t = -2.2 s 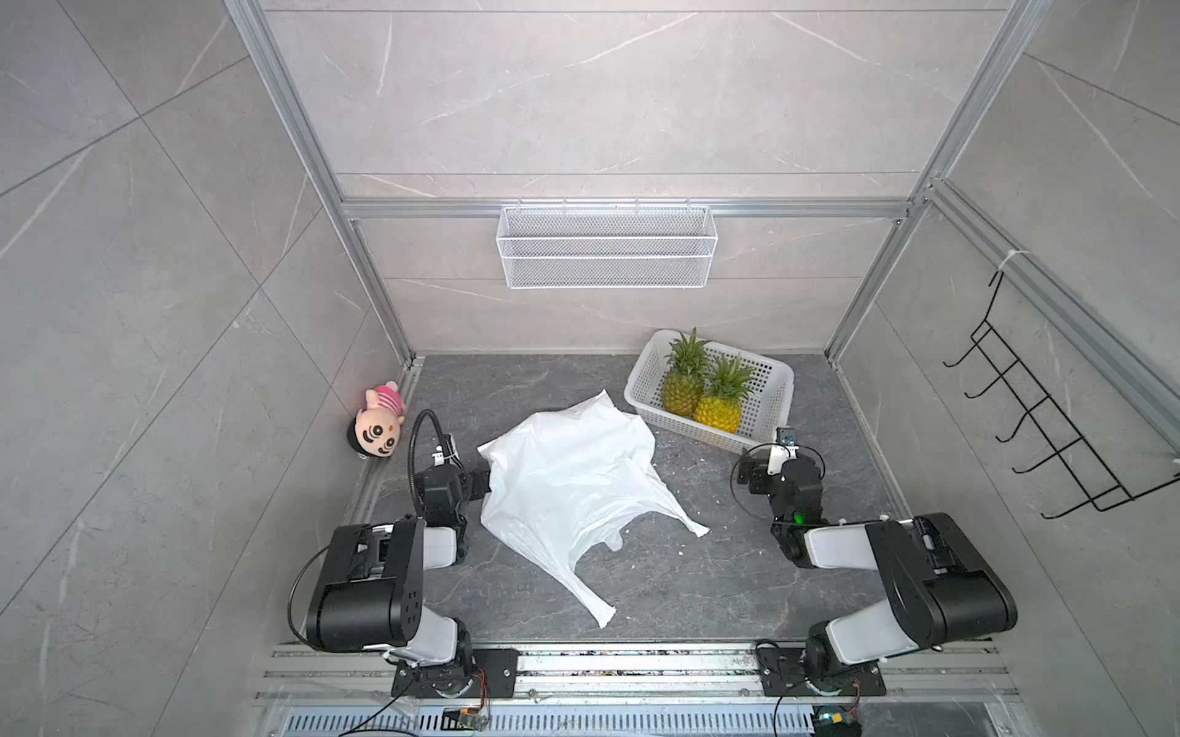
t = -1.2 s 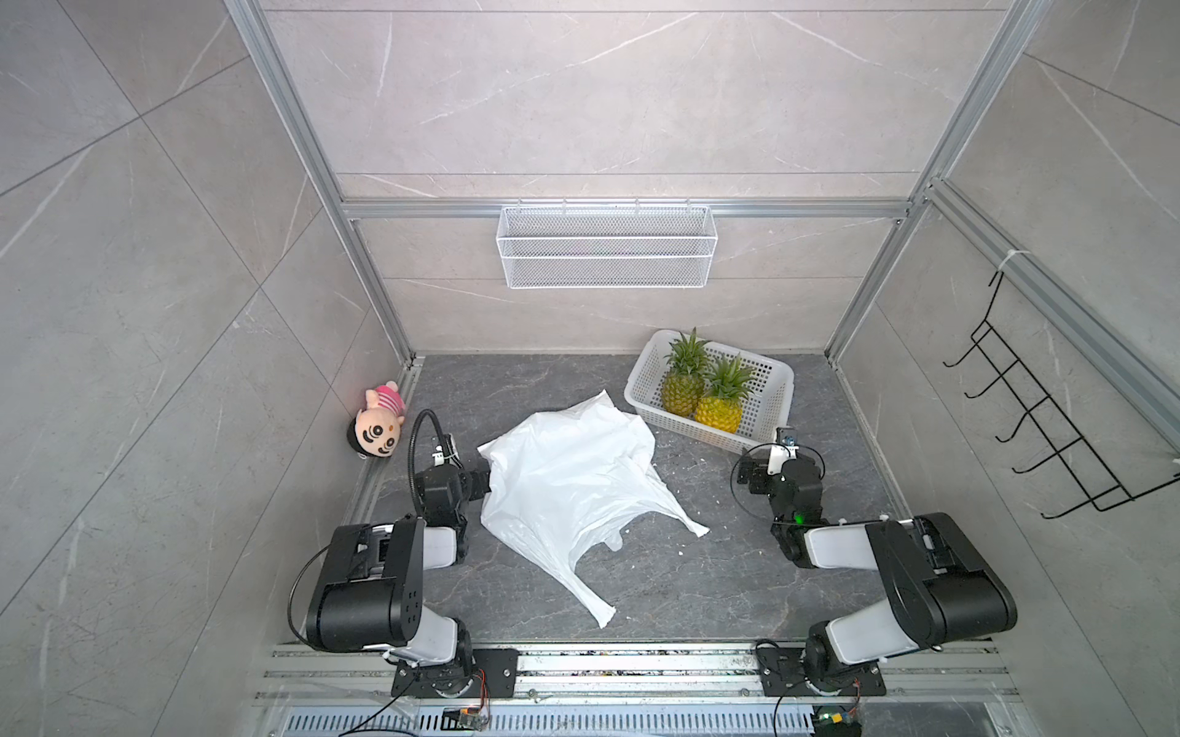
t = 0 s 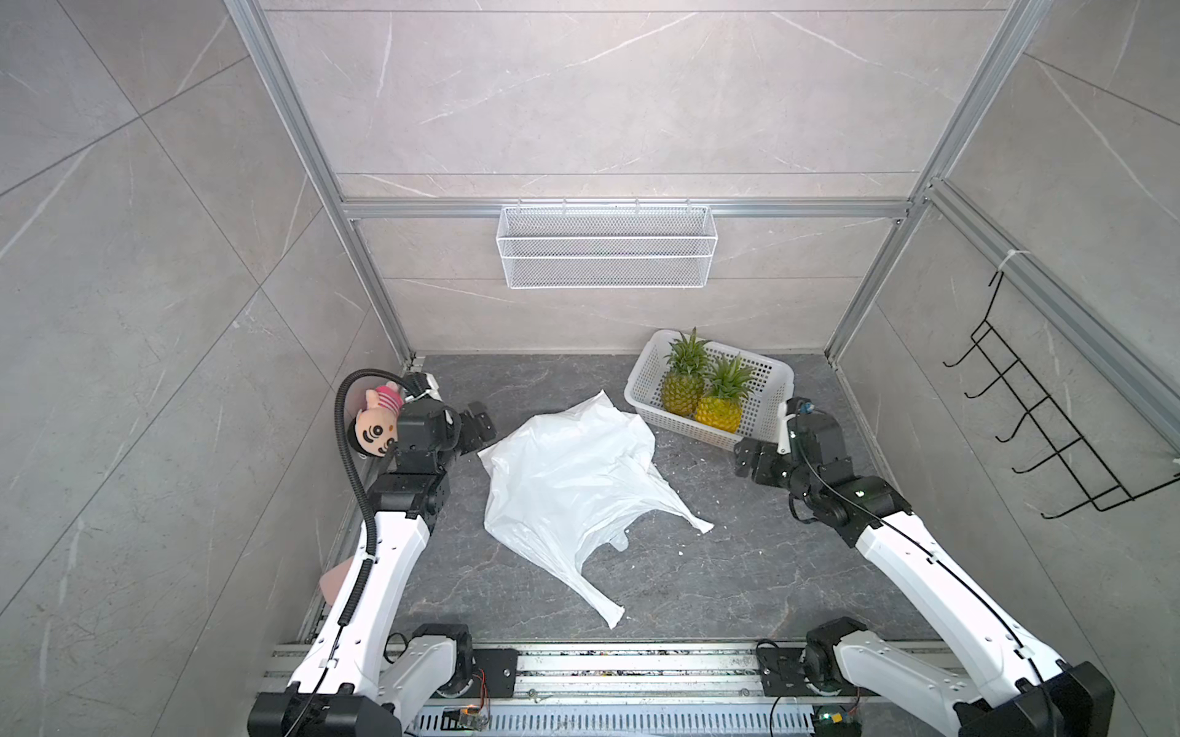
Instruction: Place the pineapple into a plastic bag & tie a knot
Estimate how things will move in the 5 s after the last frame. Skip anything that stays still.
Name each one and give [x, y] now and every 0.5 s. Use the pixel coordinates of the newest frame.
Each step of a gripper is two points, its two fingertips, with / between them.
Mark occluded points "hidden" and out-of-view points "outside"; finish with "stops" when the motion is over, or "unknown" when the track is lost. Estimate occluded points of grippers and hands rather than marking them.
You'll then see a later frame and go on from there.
robot's left gripper: [439, 427]/[485, 408] [554, 474]/[601, 484] [569, 522]/[601, 540] [572, 511]/[596, 524] [570, 511]/[596, 526] [568, 514]/[591, 528] [566, 506]/[591, 520] [573, 491]/[574, 492] [572, 453]/[573, 453] stops
robot's right gripper: [735, 449]/[782, 457] [687, 527]/[720, 523] [690, 517]/[697, 516] [679, 495]/[682, 494] [671, 491]/[691, 489] [680, 526]/[694, 524] [672, 487]/[672, 487] [680, 494]/[681, 494] [669, 445]/[703, 439] [716, 395]/[761, 400] [717, 381]/[742, 383]

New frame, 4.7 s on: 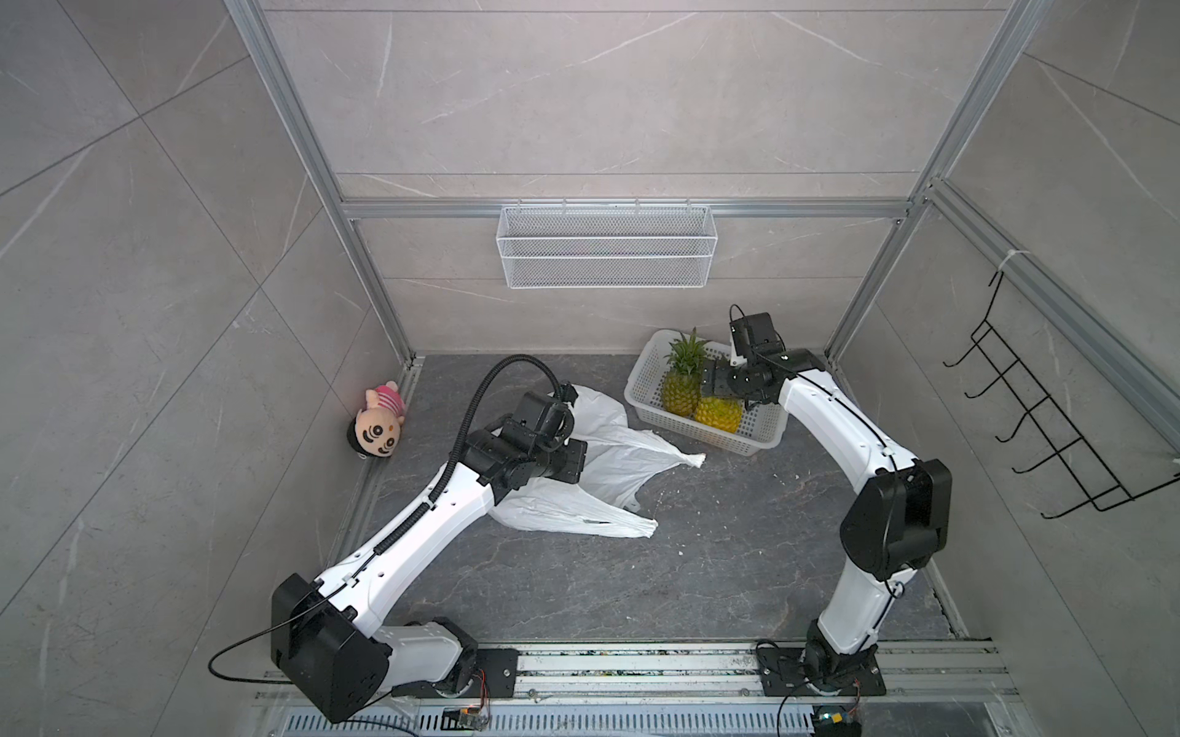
white plastic bag: [579, 470] [580, 471] [581, 472] [582, 474] [583, 475] [573, 487] stops
yellow pineapple: [723, 400] [734, 380] [745, 359] [689, 392] [632, 424] [622, 446] [615, 460] stops
greenish pineapple: [684, 378] [684, 378] [684, 378] [684, 378] [684, 378] [684, 378] [684, 378] [684, 378] [684, 378] [687, 382] [725, 361]
robot's left gripper: [575, 457]/[576, 457] [574, 457]/[576, 458] [578, 456]/[579, 456] [587, 441]/[588, 441] [601, 434]/[602, 433] [582, 466]/[582, 466] [577, 469]/[578, 469] [578, 476]/[578, 476] [578, 478]/[579, 478] [578, 480]/[579, 480] [550, 459]/[589, 469]
robot's right gripper: [705, 381]/[749, 386] [732, 379]/[734, 379] [763, 341]/[769, 342] [683, 415]/[688, 413] [641, 419]/[645, 416] [638, 450]/[643, 448] [622, 426]/[655, 411] [679, 358]/[725, 361] [667, 349]/[708, 352] [684, 350]/[692, 350] [733, 323]/[742, 324]

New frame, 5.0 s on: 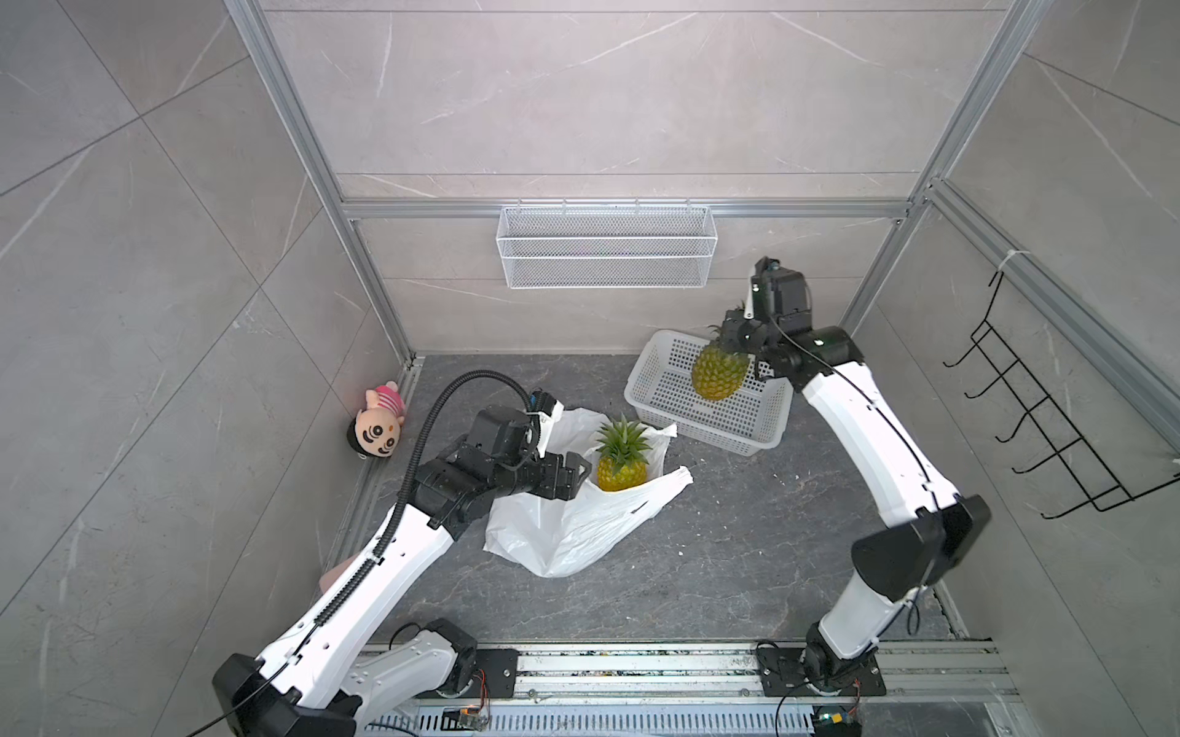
white plastic bag: [573, 494] [575, 494] [574, 493] [566, 487] [560, 475] [558, 472] [561, 472] [565, 475] [566, 475] [584, 492] [604, 484]
yellow pineapple: [621, 461] [621, 461] [622, 461] [622, 466] [617, 473] [614, 479] [612, 481] [612, 479] [612, 479] [614, 492] [630, 479]
greenish pineapple: [725, 361] [778, 437] [755, 465] [683, 471] [607, 482] [575, 482] [564, 488] [561, 487] [560, 486] [568, 500] [581, 487]
robot's left gripper: [550, 459]/[589, 469] [649, 459]/[688, 496] [675, 481]/[680, 486] [615, 503]/[616, 504] [563, 510]/[564, 510] [549, 502]/[550, 502] [536, 502]/[537, 503] [530, 501]/[532, 502] [533, 501]/[534, 501] [531, 486]/[532, 486] [538, 377]/[539, 378]
robot's right gripper: [733, 323]/[742, 324] [790, 392]/[800, 393] [769, 423]/[778, 424] [690, 431]/[695, 430] [608, 447]/[614, 444] [565, 453]/[570, 446] [550, 486]/[563, 468] [612, 438]/[647, 417] [640, 484]/[672, 470] [664, 451]/[665, 451] [719, 348]/[720, 348]

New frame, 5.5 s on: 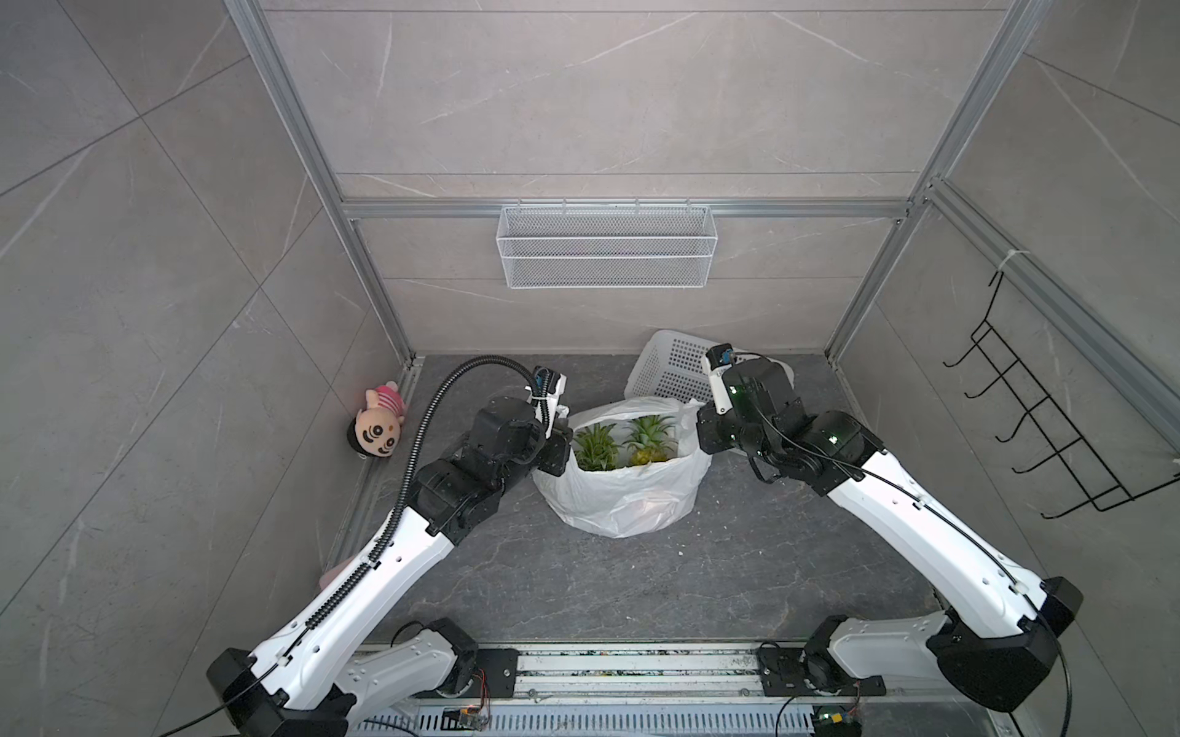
white plastic bag: [623, 470] [615, 468] [606, 467] [603, 466] [603, 466] [603, 466] [603, 465] [603, 463] [602, 460] [618, 446] [616, 481]
robot's left gripper: [564, 422]/[565, 423] [580, 416]/[581, 416] [592, 421]/[593, 422] [591, 425]/[591, 426] [584, 421]/[595, 430] [592, 419]/[603, 427] [598, 417]/[599, 418] [592, 421]/[592, 421] [587, 424]/[588, 425] [559, 405]/[560, 405] [575, 406]/[576, 406]
robot's right gripper: [703, 411]/[704, 410] [681, 384]/[720, 369] [594, 415]/[614, 400] [577, 415]/[593, 402] [579, 408]/[580, 408] [585, 393]/[585, 393] [586, 376]/[606, 370] [577, 358]/[610, 344] [585, 334]/[586, 333] [659, 316]/[660, 316] [672, 387]/[673, 386]

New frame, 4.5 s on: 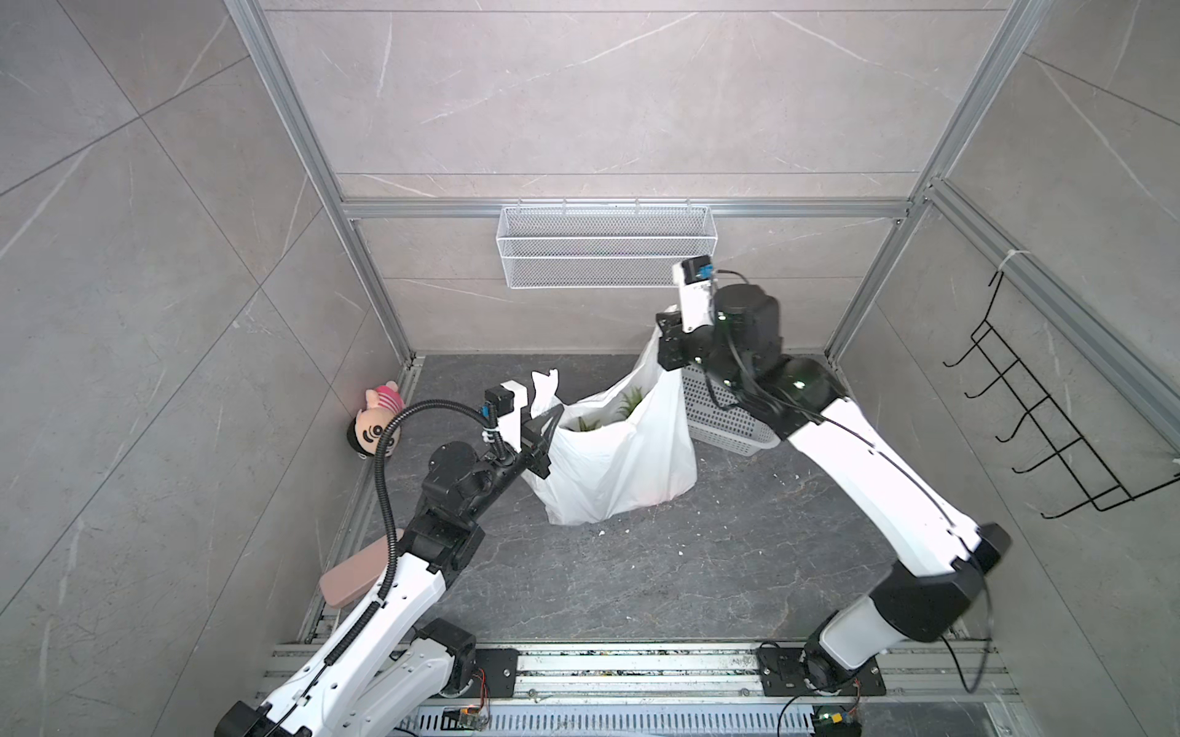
white plastic bag: [618, 446] [616, 481] stops
yellow pineapple: [647, 442] [653, 478] [651, 486] [649, 485] [642, 485] stops
robot's left gripper: [559, 405]/[560, 405] [575, 405]/[576, 406] [591, 421]/[592, 421] [596, 423]/[597, 423] [599, 427]/[599, 428] [598, 428]/[599, 428] [596, 426]/[597, 426] [601, 418]/[602, 418] [610, 427]/[610, 428] [608, 426]/[612, 432] [600, 423]/[608, 435]
robot's right gripper: [659, 316]/[660, 316] [672, 387]/[673, 386] [647, 406]/[648, 406] [631, 407]/[636, 401] [654, 404]/[684, 389] [608, 386]/[630, 376] [620, 371]/[621, 370] [629, 401]/[629, 400] [592, 416]/[592, 416] stops

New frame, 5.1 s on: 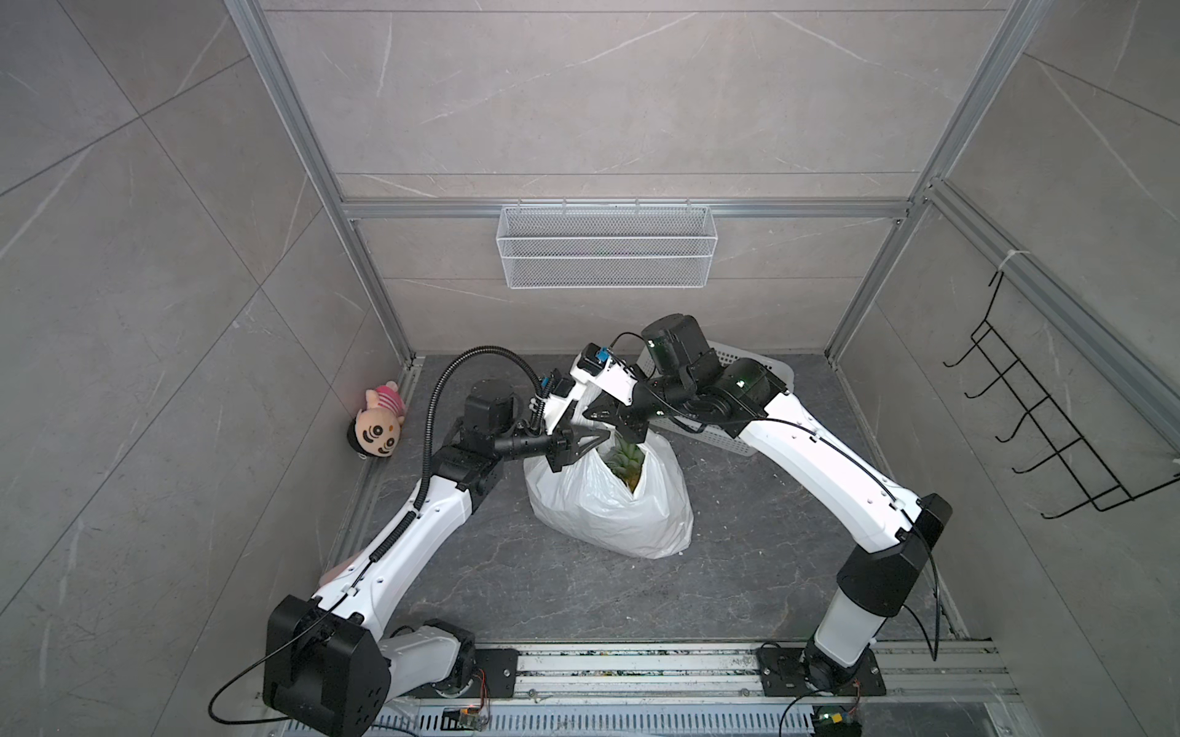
robot's right gripper: [585, 414]/[586, 414] [583, 416]/[583, 415] [581, 413]/[581, 413] [579, 412]/[580, 412] [579, 408]/[579, 408] [578, 414]/[583, 402] [606, 390]/[626, 371] [596, 384]/[597, 383] [616, 394]/[617, 394] [619, 397]/[620, 396] [629, 422]/[630, 422]

